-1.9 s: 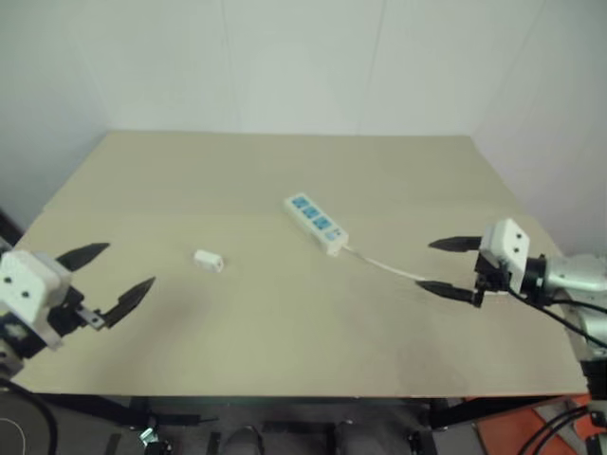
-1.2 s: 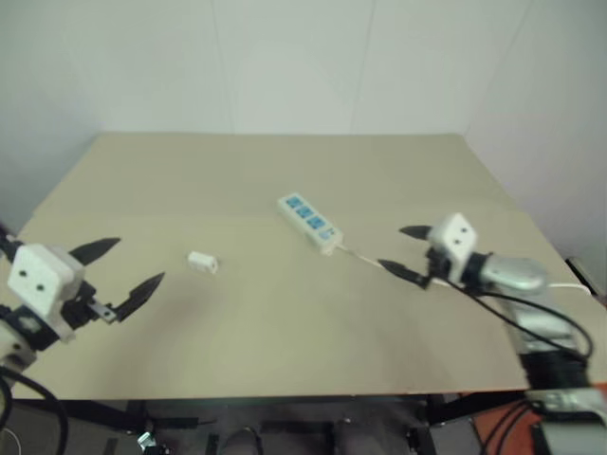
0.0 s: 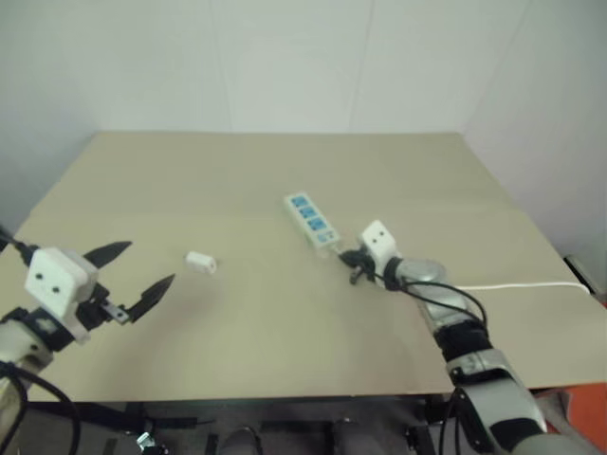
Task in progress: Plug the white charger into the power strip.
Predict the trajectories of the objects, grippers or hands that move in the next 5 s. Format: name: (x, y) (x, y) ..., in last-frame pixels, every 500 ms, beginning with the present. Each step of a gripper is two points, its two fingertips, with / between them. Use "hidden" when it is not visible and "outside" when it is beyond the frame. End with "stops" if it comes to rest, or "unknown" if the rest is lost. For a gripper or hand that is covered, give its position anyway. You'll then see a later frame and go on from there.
white power strip with blue sockets: (312, 224) (302, 258) (304, 264) (306, 263) (306, 263) (303, 264) (295, 265) (290, 270) (276, 298) (268, 308) (265, 308)
white charger: (201, 263) (201, 263) (201, 263) (204, 262) (204, 262) (200, 264) (194, 266) (194, 266) (193, 265) (189, 266) (187, 266)
left gripper: (132, 242)/(175, 274) (133, 243)/(176, 275) (137, 240)/(179, 273) (138, 239)/(180, 272) (138, 240)/(180, 273) (138, 240)/(180, 273) (138, 240)/(180, 273) (138, 238)/(179, 271) (137, 241)/(176, 275) (110, 199)/(144, 240) (165, 215)/(164, 256)
right gripper: (340, 253)/(338, 256) (347, 279)/(341, 287) (365, 264)/(347, 292) (325, 253)/(300, 273) (330, 255)/(303, 275) (326, 267)/(303, 288) (316, 266)/(295, 284) (318, 262)/(298, 288) (303, 278)/(296, 313) (295, 287)/(289, 322) (291, 286)/(285, 322)

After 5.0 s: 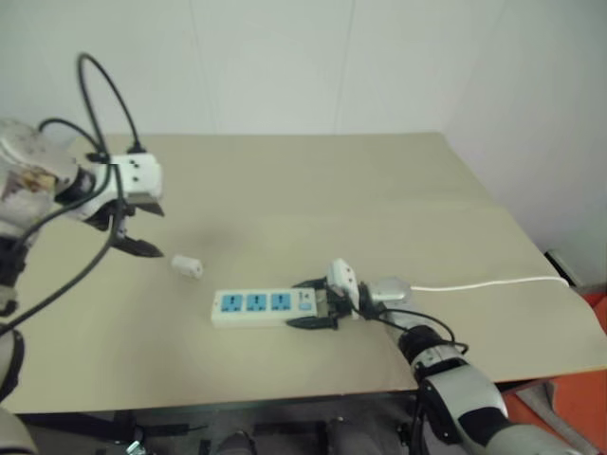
white charger: (187, 266) (192, 264) (193, 264) (195, 263) (196, 263) (201, 262) (233, 214) (272, 192) (279, 255) (279, 281) (279, 290)
left gripper: (165, 215)/(164, 256) (180, 224)/(165, 260) (195, 232)/(178, 265) (205, 244)/(189, 275) (204, 254)/(192, 277) (207, 259)/(202, 275) (240, 207)/(243, 222) (276, 175)/(288, 192) (285, 237)/(295, 256) (286, 263)/(294, 283) (286, 274)/(293, 294)

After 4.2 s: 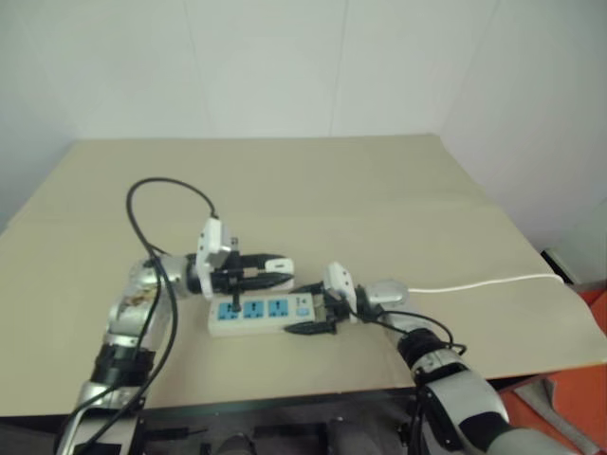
white charger: (279, 275) (279, 284) (279, 294) (279, 302) (280, 302) (280, 302) (279, 304) (278, 306) stops
left gripper: (286, 257)/(295, 277) (286, 268)/(294, 287) (286, 279)/(293, 298) (287, 288)/(292, 306) (287, 288)/(293, 307) (287, 288)/(293, 307) (287, 291)/(292, 309) (285, 293)/(291, 311) (285, 294)/(289, 316) (285, 294)/(287, 327) (270, 264)/(270, 306)

